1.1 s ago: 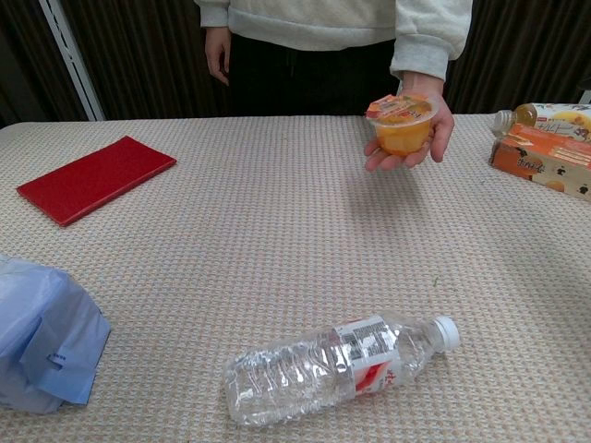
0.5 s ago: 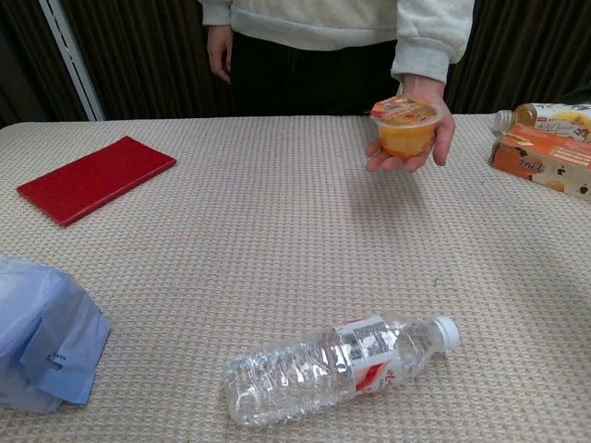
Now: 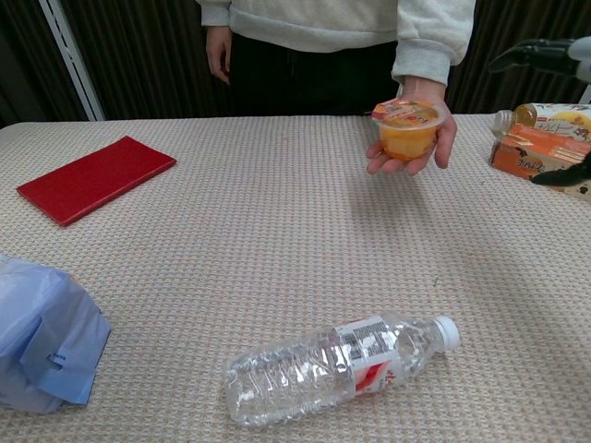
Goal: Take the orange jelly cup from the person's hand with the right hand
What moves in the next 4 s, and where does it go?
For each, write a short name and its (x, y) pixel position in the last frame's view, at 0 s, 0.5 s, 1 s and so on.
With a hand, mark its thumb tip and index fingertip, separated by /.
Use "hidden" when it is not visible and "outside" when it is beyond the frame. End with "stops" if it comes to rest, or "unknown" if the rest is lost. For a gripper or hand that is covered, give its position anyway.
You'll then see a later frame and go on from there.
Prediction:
orange jelly cup: (408, 128) (406, 130) (401, 134) (405, 138) (407, 126) (452, 122) (541, 184) (551, 287) (555, 296)
robot hand: (532, 180)/(489, 68) (423, 141)/(388, 72) (394, 145)/(368, 93) (400, 153)/(378, 112) (402, 143)/(380, 100) (449, 142)/(421, 92) (542, 206)/(501, 150) (568, 307)/(511, 231) (587, 307)/(507, 191)
human hand on the right: (441, 166)/(410, 174) (442, 170)/(408, 178) (434, 174)/(401, 182) (438, 176)/(405, 186) (446, 177)/(406, 192) (450, 175)/(403, 195) (451, 173)/(403, 193) (450, 171)/(400, 191) (450, 170)/(399, 189)

